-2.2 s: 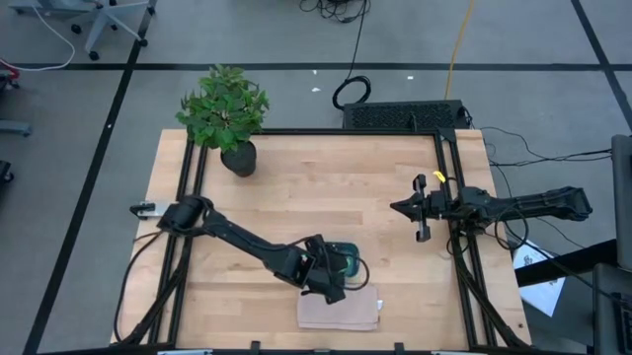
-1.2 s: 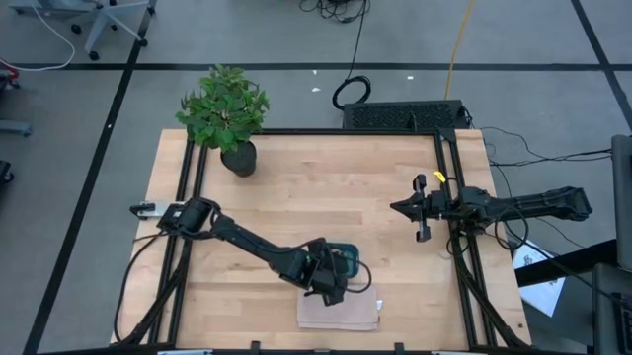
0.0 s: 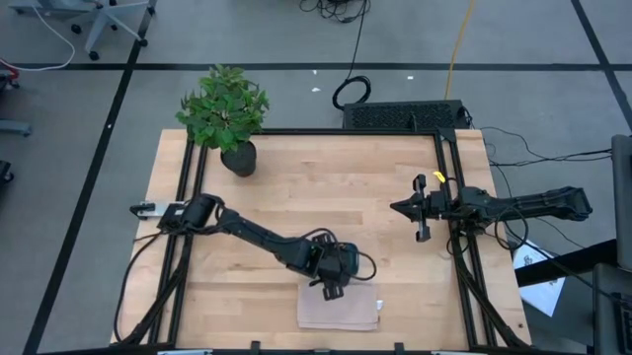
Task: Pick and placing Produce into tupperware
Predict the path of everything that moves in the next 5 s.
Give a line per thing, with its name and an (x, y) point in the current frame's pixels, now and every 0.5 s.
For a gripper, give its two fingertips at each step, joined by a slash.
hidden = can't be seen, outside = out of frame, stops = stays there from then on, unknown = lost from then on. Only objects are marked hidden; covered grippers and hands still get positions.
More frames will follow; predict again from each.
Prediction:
robot's left gripper: (337, 258)/(340, 274) (335, 257)/(339, 272) (333, 251)/(336, 266) (333, 251)/(336, 266) (332, 253)/(335, 268) (332, 251)/(335, 268) (334, 247)/(337, 265) (333, 230)/(334, 244) (324, 217)/(324, 217) (318, 215)/(318, 215) (318, 224)/(319, 224)

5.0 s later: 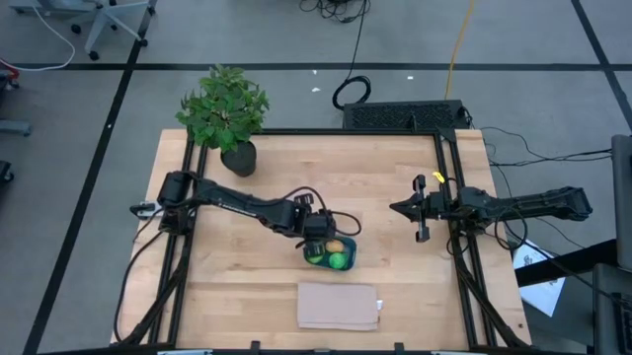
robot's left gripper: (318, 224)/(319, 224) (319, 229)/(319, 229) (320, 224)/(320, 224) (318, 227)/(318, 227) (318, 226)/(318, 226) (317, 228)/(317, 228) (317, 232)/(317, 232) (319, 220)/(319, 220) (305, 210)/(305, 210) (272, 213)/(272, 213) (239, 181)/(239, 181)

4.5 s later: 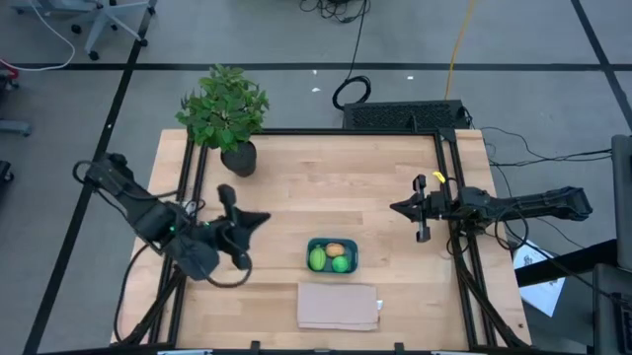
robot's left gripper: (272, 213)/(272, 213) (239, 181)/(239, 181) (200, 130)/(200, 130) (154, 123)/(154, 123) (155, 170)/(155, 170) (182, 162)/(182, 162) (191, 145)/(191, 145) (168, 120)/(168, 120) (191, 153)/(191, 153) (213, 170)/(213, 171) (230, 213)/(230, 213)

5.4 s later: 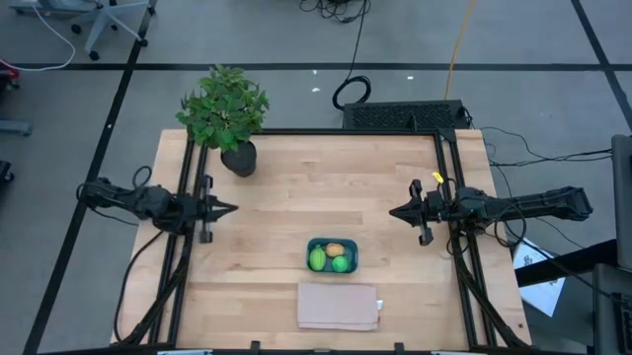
robot's left gripper: (238, 209)/(238, 209) (246, 204)/(246, 205) (250, 202)/(250, 202) (245, 201)/(245, 201) stops
robot's right gripper: (389, 212)/(389, 212) (388, 212)/(388, 212) (386, 199)/(386, 199) (391, 203)/(391, 203) (396, 206)/(396, 206) stops

